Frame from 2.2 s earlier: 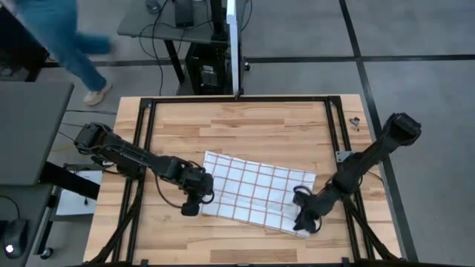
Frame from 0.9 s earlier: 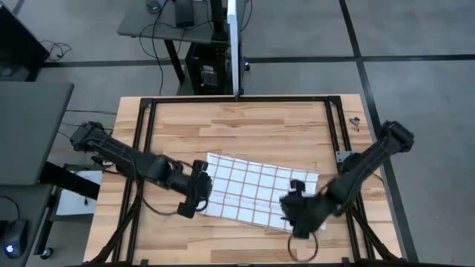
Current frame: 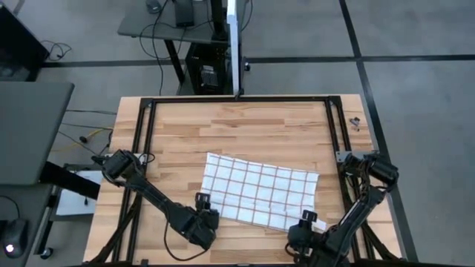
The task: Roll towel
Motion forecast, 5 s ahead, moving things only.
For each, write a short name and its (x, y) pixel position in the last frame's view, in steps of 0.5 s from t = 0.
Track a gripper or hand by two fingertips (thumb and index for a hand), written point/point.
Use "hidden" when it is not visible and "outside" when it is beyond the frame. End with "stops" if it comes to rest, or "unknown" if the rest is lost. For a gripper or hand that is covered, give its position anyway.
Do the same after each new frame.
white checkered towel: (259, 193) (259, 193) (258, 191) (255, 205) (252, 219) (253, 218) stops
robot's left gripper: (211, 208)/(210, 219) (212, 207)/(212, 218) (214, 205)/(213, 215) (211, 214)/(211, 214) (198, 241)/(198, 241) (202, 232)/(202, 232) (208, 218)/(208, 218) (209, 208)/(209, 208) (208, 198)/(207, 204) (213, 211)/(211, 218) (202, 211)/(201, 217)
robot's right gripper: (291, 237)/(293, 227) (292, 233)/(293, 224) (295, 224)/(296, 216) (296, 229)/(296, 229) (296, 260)/(296, 260) (298, 263)/(298, 263) (300, 244)/(300, 244) (298, 235)/(298, 234) (303, 233)/(305, 228) (288, 235)/(288, 228) (301, 250)/(302, 244)

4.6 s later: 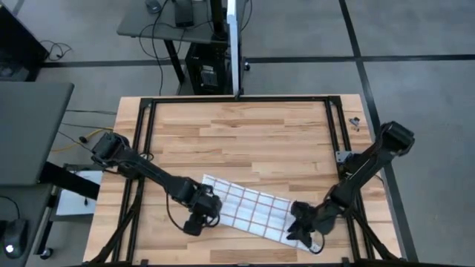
white checkered towel: (255, 214) (255, 216) (254, 216) (254, 216) (254, 216) (254, 214) (253, 212) (252, 214) (253, 226) (258, 219) (261, 214)
robot's left gripper: (208, 213)/(206, 220) (202, 210)/(201, 217) (225, 201)/(222, 210) (213, 213)/(209, 227) (213, 209)/(210, 220) (212, 208)/(210, 220) (214, 207)/(212, 217) (208, 219)/(208, 219) (211, 218)/(211, 218) (222, 197)/(222, 197) (226, 188)/(226, 188)
robot's right gripper: (287, 238)/(288, 232) (303, 255)/(303, 249) (276, 240)/(274, 233) (290, 256)/(290, 243) (290, 254)/(293, 241) (289, 251)/(290, 238) (290, 243)/(292, 232) (293, 246)/(294, 246) outside (302, 256)/(302, 256) (302, 248)/(302, 248)

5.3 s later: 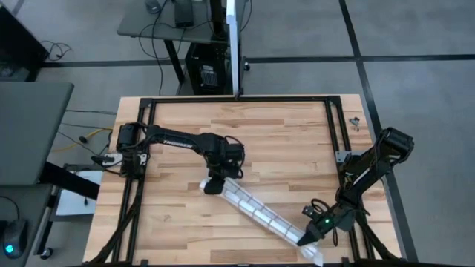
white checkered towel: (260, 213) (252, 220) (252, 220) (254, 221) (256, 221) (257, 221) (257, 221) (255, 217) (252, 204) (251, 190) (249, 175)
robot's left gripper: (220, 190)/(220, 190) (207, 198)/(207, 198) (216, 189)/(216, 189) (214, 192)/(214, 192) (215, 181)/(214, 186) (221, 174)/(220, 179) (220, 188)/(218, 193) (212, 188)/(212, 192) (208, 179)/(209, 183) (208, 154)/(210, 158) (212, 156)/(213, 161)
robot's right gripper: (300, 247)/(300, 247) (296, 246)/(296, 246) (294, 245)/(294, 245) (295, 239)/(295, 239) (304, 249)/(307, 248) (307, 242)/(309, 240) (283, 248)/(284, 245) (294, 250)/(297, 247) (291, 217)/(293, 214) (305, 196)/(307, 192) (287, 189)/(289, 184)

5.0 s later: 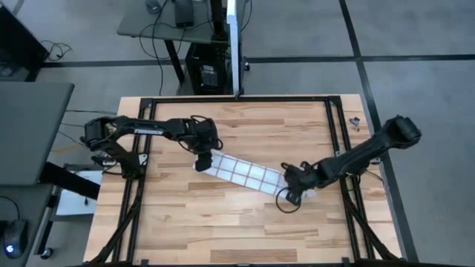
white checkered towel: (249, 175) (250, 169) (251, 164) (252, 158) stops
robot's left gripper: (212, 156)/(213, 161) (202, 157)/(204, 161) (194, 156)/(196, 160) (199, 141)/(200, 145) (202, 132)/(202, 132) (201, 141)/(201, 142) (202, 146)/(202, 147) (208, 148)/(207, 149) (201, 161)/(201, 162) (191, 165)/(191, 166) (188, 152)/(188, 152)
robot's right gripper: (287, 189)/(289, 184) (293, 177)/(295, 172) (292, 160)/(294, 155) (279, 155)/(281, 149) (288, 149)/(288, 147) (289, 158)/(289, 156) (294, 159)/(294, 157) stops

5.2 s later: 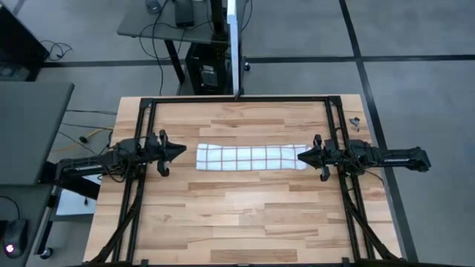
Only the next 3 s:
human hand: outside outside outside outside (0, 237)/(7, 220) (0, 243)/(6, 226) (0, 249)/(5, 233)

